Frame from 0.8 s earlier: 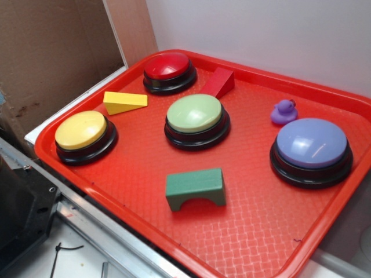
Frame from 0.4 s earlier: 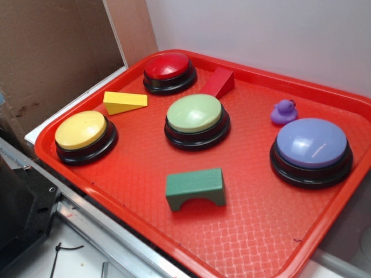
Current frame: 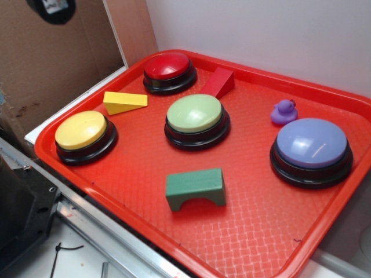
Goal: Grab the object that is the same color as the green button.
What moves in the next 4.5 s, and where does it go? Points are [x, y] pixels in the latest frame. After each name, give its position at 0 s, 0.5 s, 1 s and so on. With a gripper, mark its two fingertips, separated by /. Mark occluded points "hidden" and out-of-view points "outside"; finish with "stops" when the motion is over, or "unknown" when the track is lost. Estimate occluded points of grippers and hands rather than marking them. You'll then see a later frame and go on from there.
green arch block: [196, 189] [196, 189] [196, 189] [196, 189] [196, 193] [194, 203] [194, 203] [194, 203] [195, 195] [196, 186]
black robot gripper: [60, 22]/[77, 0] [83, 33]/[97, 1] [106, 45]/[118, 3] [161, 115]/[165, 69] [169, 202]/[177, 148] [153, 205]/[167, 150] [158, 185]/[170, 136] [167, 223]/[178, 169] [169, 218]/[175, 170] [171, 213]/[173, 172]

